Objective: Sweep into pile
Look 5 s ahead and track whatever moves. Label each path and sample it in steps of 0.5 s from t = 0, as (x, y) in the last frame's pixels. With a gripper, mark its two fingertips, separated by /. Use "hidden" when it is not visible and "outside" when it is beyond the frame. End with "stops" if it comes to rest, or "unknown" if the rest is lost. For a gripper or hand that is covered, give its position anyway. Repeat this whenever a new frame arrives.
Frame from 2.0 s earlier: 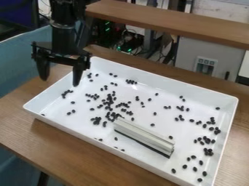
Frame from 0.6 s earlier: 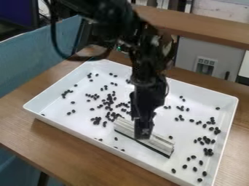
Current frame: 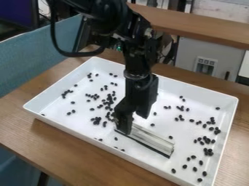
grey aluminium sweeper bar: (144, 138) (144, 138) (144, 138) (157, 138) (170, 139) (184, 139) (194, 143) (205, 145) (192, 139) (155, 129) (93, 115)
black beans: (137, 116) (137, 116) (137, 116) (137, 116) (137, 116) (138, 116) (138, 116) (139, 116) (139, 116) (136, 115) (128, 111)
black robot gripper: (125, 134)/(145, 118) (129, 138)/(152, 127) (133, 145)/(149, 134) (148, 142)/(163, 137) (162, 140)/(178, 141) (176, 138)/(192, 145) (185, 145)/(204, 149) (196, 148)/(214, 152) (183, 140)/(199, 148) (147, 129)/(160, 138) (86, 116)/(96, 124)

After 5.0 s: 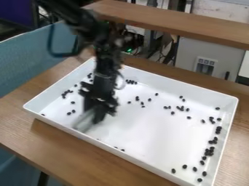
grey aluminium sweeper bar: (93, 115) (75, 99) (128, 94) (166, 119) (204, 144) (198, 138) (161, 125) (121, 108) (111, 94) (135, 97) (193, 121)
black beans: (128, 111) (119, 109) (118, 109) (118, 109) (118, 109) (117, 108) (115, 107) (110, 106) (106, 105) stops
black robot gripper: (86, 116)/(96, 124) (69, 100)/(80, 108) (123, 94)/(134, 101) (158, 119)/(172, 128) (194, 145)/(210, 156) (188, 138)/(203, 148) (153, 124)/(166, 131) (114, 107)/(126, 114) (104, 93)/(117, 99) (128, 96)/(141, 102) (186, 119)/(197, 126)

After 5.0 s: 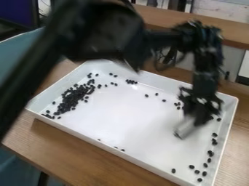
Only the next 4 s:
grey aluminium sweeper bar: (193, 121) (205, 122) (192, 117) (157, 107) (123, 99) (92, 95) (72, 89) (110, 98) (116, 110)
black beans: (104, 104) (104, 104) (104, 104) (102, 104) (100, 104) (99, 103) stops
black robot gripper: (186, 119)/(197, 126) (197, 121)/(211, 129) (184, 117)/(198, 124) (150, 107)/(163, 112) (116, 99)/(128, 104) (85, 94)/(97, 99) (65, 90)/(78, 94) (103, 97)/(115, 102) (109, 109)/(121, 115)

